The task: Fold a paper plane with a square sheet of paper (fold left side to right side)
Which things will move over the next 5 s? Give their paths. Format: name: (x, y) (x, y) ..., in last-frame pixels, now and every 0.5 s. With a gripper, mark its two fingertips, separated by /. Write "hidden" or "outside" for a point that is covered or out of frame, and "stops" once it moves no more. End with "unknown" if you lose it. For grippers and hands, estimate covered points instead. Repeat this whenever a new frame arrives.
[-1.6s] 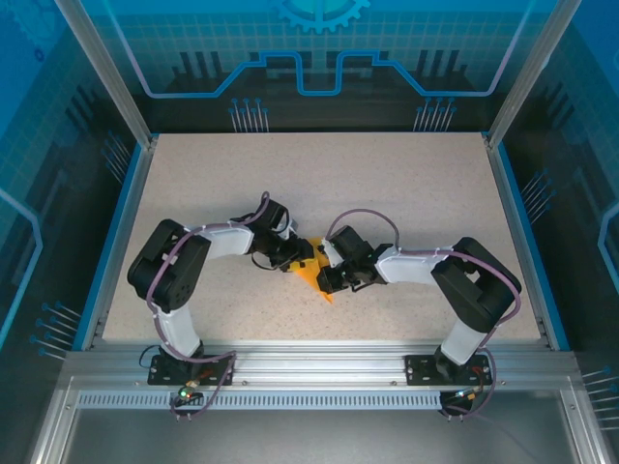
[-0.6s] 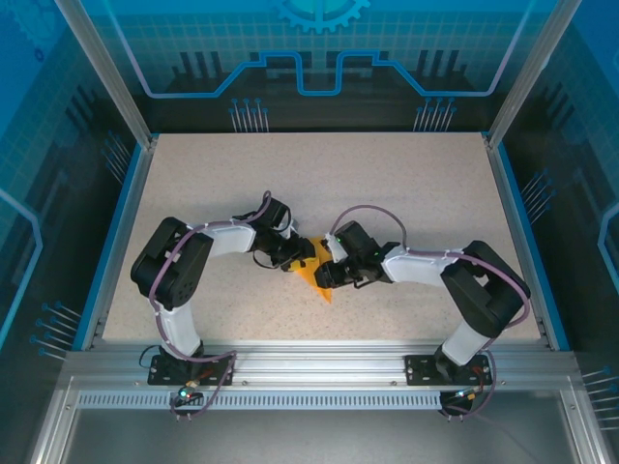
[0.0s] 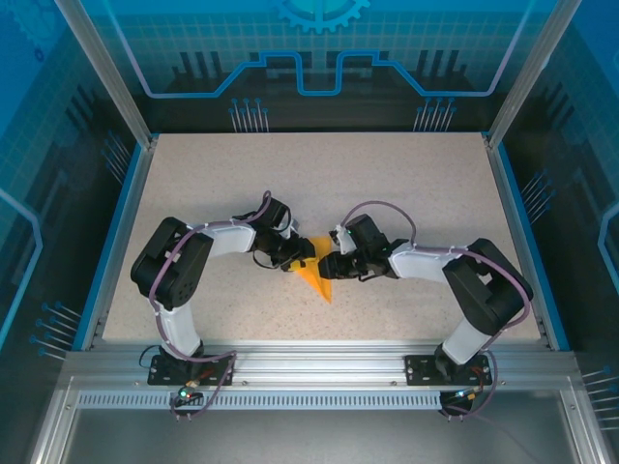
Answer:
robot's left gripper: (304, 266)/(314, 260) (304, 266)/(314, 260) (304, 266)/(314, 260) (304, 266)/(314, 260) (304, 266)/(314, 260) (304, 266)/(314, 260) (304, 266)/(314, 260) (304, 266)/(314, 260) (304, 266)/(315, 260) (300, 253)/(311, 249) (319, 254)/(323, 252)

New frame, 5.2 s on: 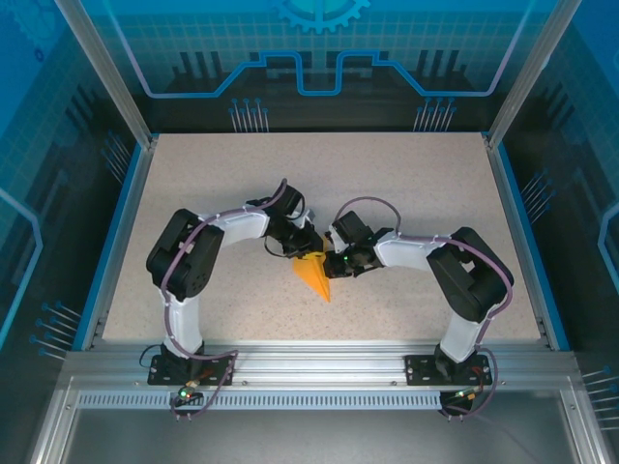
robot's right gripper: (327, 273)/(327, 273) (327, 273)/(327, 273) (327, 273)/(327, 273) (330, 266)/(335, 265) (330, 267)/(332, 266) (317, 280)/(317, 280) (317, 284)/(317, 284) (320, 287)/(320, 287) (320, 290)/(320, 290) (324, 293)/(324, 293) (329, 296)/(329, 296)

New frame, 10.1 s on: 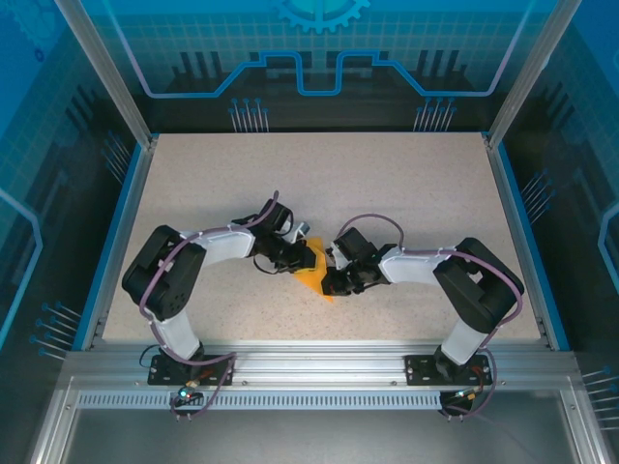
robot's left gripper: (313, 269)/(316, 268) (317, 274)/(320, 273) (318, 274)/(320, 274) (316, 271)/(319, 271) (313, 263)/(316, 262) (308, 247)/(311, 246) (302, 237)/(307, 236) (291, 224)/(301, 221) (283, 245)/(295, 239) (300, 256)/(310, 250) (312, 251)/(315, 249)
robot's right gripper: (325, 292)/(325, 292) (325, 292)/(325, 292) (325, 292)/(325, 292) (325, 293)/(325, 293) (325, 293)/(325, 293) (325, 293)/(325, 293) (325, 293)/(325, 293) (321, 292)/(321, 292) (319, 268)/(329, 267) (327, 265)/(340, 263) (333, 266)/(353, 267)

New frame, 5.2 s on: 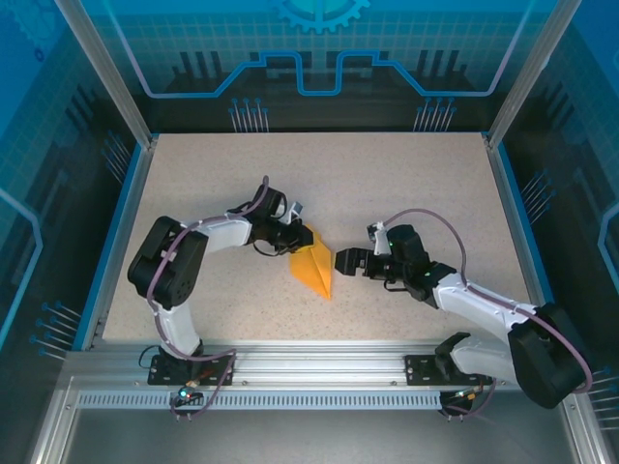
orange folded paper: (310, 260) (318, 217) (321, 207) (324, 210) (326, 213) (329, 216) (319, 218) (327, 246) (331, 263) stops
robot's left gripper: (313, 246)/(315, 245) (317, 200)/(318, 200) (319, 193)/(320, 193) (321, 197)/(322, 196) (320, 199)/(323, 197) (293, 203)/(310, 198) (249, 204)/(276, 199) (233, 207)/(262, 201) (238, 211)/(268, 205) (252, 223)/(279, 213) (284, 246)/(303, 233)
robot's right gripper: (335, 260)/(357, 263) (335, 256)/(348, 258) (331, 247)/(337, 249) (332, 231)/(335, 231) (334, 233)/(335, 233) (339, 236)/(340, 236) (326, 242)/(326, 242) (343, 253)/(344, 253) (335, 284)/(339, 273) (330, 292)/(344, 274) (346, 266)/(372, 259)

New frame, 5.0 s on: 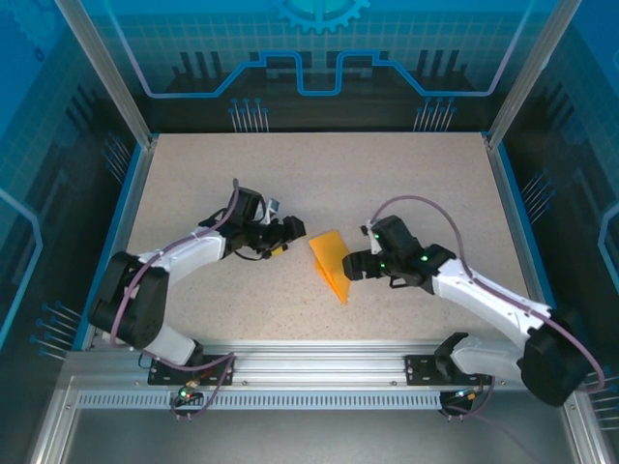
robot's left gripper: (287, 247)/(305, 235) (315, 252)/(327, 244) (320, 249)/(321, 249) (317, 255)/(317, 255) (317, 257)/(318, 256) (318, 256)/(318, 256) (318, 256)/(318, 256) (314, 256)/(321, 256) (301, 237)/(316, 241) (312, 274)/(329, 285) (320, 284)/(339, 298)
robot's right gripper: (348, 265)/(374, 259) (356, 261)/(383, 262) (354, 256)/(379, 257) (346, 244)/(365, 243) (339, 254)/(350, 254) (335, 257)/(342, 258) (338, 256)/(342, 256) (342, 259)/(342, 259) (341, 262)/(342, 262) (339, 250)/(339, 250) (339, 250)/(339, 250)

